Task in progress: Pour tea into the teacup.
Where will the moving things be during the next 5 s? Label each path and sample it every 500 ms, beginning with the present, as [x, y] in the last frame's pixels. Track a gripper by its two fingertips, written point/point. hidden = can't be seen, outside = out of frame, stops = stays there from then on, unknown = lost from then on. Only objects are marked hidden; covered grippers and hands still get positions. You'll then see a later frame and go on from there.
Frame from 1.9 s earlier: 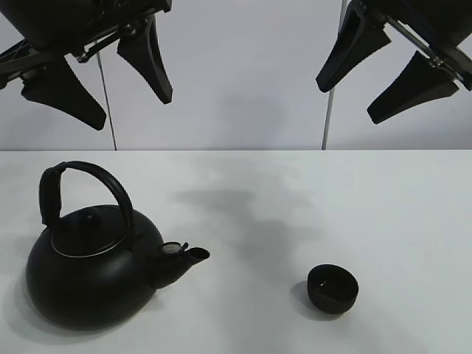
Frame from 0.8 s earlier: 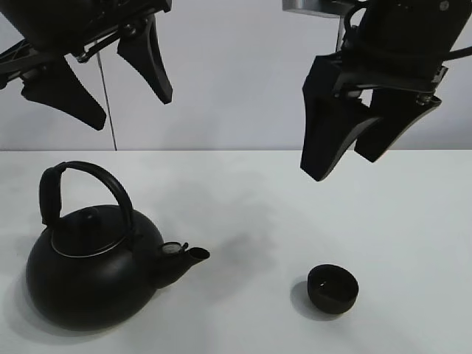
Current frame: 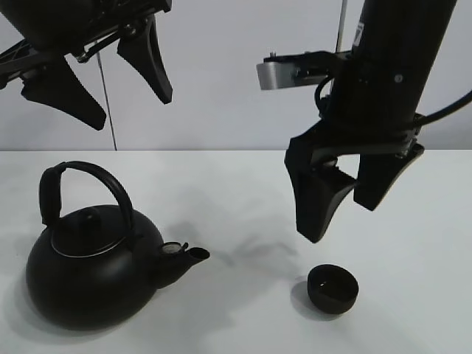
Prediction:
small black teacup: [333, 289] [333, 289] [333, 289] [333, 289] [328, 280] [307, 231] [292, 249] [265, 275] [246, 293] stops
right gripper: [310, 240]/[368, 208] [315, 281]/[374, 244] [302, 304]/[361, 269] [308, 316]/[358, 287] [311, 311]/[349, 291] [286, 259]/[327, 244] [277, 283]/[304, 260] [253, 311]/[277, 285] [236, 329]/[258, 302] [234, 330]/[260, 301] [229, 330]/[267, 295]

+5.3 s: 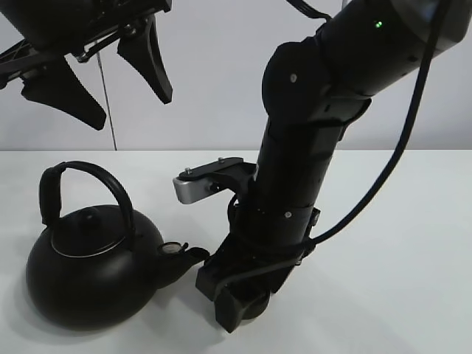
left gripper: [101, 127]/[168, 101] [101, 127]/[168, 101] [102, 126]/[169, 100] [102, 125]/[169, 99] [103, 125]/[170, 98] [100, 119]/[165, 97] [86, 122]/[137, 104] [64, 133]/[90, 119] [41, 144]/[43, 134] [22, 156]/[23, 146] [3, 168]/[4, 157]
right gripper: [226, 330]/[272, 291] [246, 277]/[297, 255] [276, 228]/[329, 220] [305, 179]/[361, 184] [335, 130]/[393, 148] stops

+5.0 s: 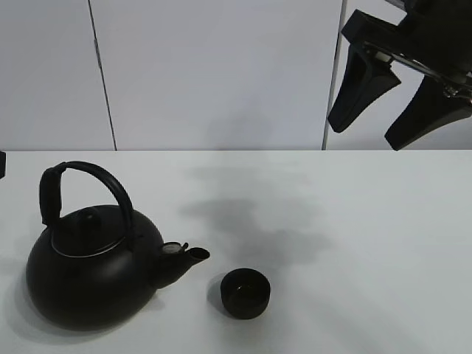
black teapot: [102, 258] [102, 258] [102, 258] [102, 258] [102, 258] [102, 258] [102, 258] [123, 247] [146, 228] [148, 217] [148, 217]
left gripper: [3, 168]/[4, 157] [32, 192]/[27, 181] [64, 195]/[49, 184] [87, 186]/[67, 179] [86, 182]/[69, 176] [89, 187]/[74, 177] [80, 183]/[73, 177] [96, 173]/[92, 168] [118, 155]/[114, 150] [121, 146]/[117, 141] [123, 145]/[119, 141]
right gripper: [335, 130]/[393, 148] [335, 130]/[393, 148] [335, 130]/[393, 148] [333, 127]/[391, 145] [333, 126]/[391, 145] [332, 123]/[389, 141] [332, 122]/[389, 141] [331, 122]/[388, 140] [329, 119]/[386, 138] stops

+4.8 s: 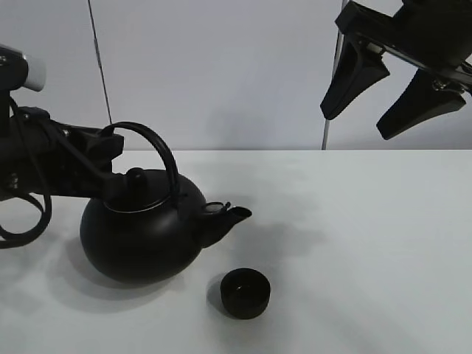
black teapot: [150, 216] [145, 220] [150, 222] [154, 217] [154, 213] [148, 223] [149, 222] [152, 218] [157, 213] [161, 209] [165, 206]
left gripper: [122, 145]/[118, 140] [125, 146]/[120, 142] [125, 149]/[121, 145] [131, 144]/[127, 140] [138, 141]/[134, 136] [142, 150]/[137, 145] [142, 149]/[138, 144] [142, 144]/[138, 139] [142, 139]/[137, 135] [143, 134]/[138, 130] [151, 130]/[147, 126]

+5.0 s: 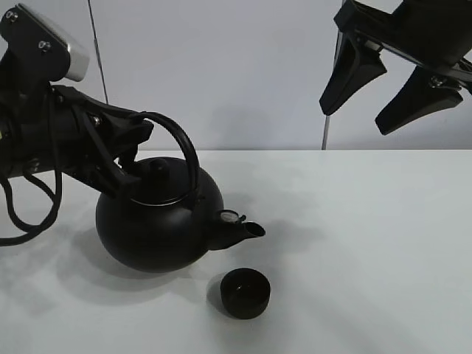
black teapot: [165, 206] [160, 207] [157, 207] [154, 206] [151, 205] [148, 204] [148, 204] [161, 203] [168, 205] [144, 220] [121, 235]
left gripper: [151, 130]/[147, 125] [151, 131]/[147, 127] [151, 132]/[146, 127] [150, 132]/[146, 126] [149, 132]/[145, 126] [149, 132]/[145, 126] [149, 132]/[145, 127] [150, 129]/[146, 124] [141, 131]/[137, 127] [116, 145]/[112, 140] [91, 158]/[87, 154]

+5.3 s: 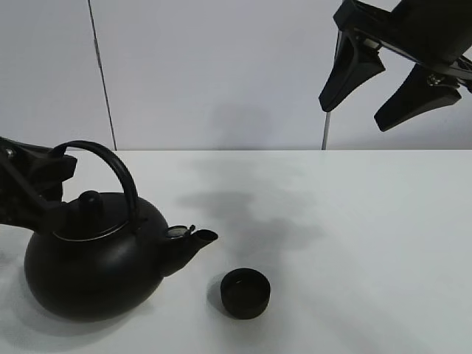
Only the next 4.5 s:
black teapot: [105, 245] [100, 251] [100, 256] [103, 258] stops
left gripper: [75, 167]/[72, 162] [72, 172]/[68, 168] [72, 177]/[69, 173] [76, 181]/[72, 177] [79, 183]/[71, 177] [83, 187]/[63, 178] [63, 217]/[21, 202] outside outside [52, 50]/[119, 35]

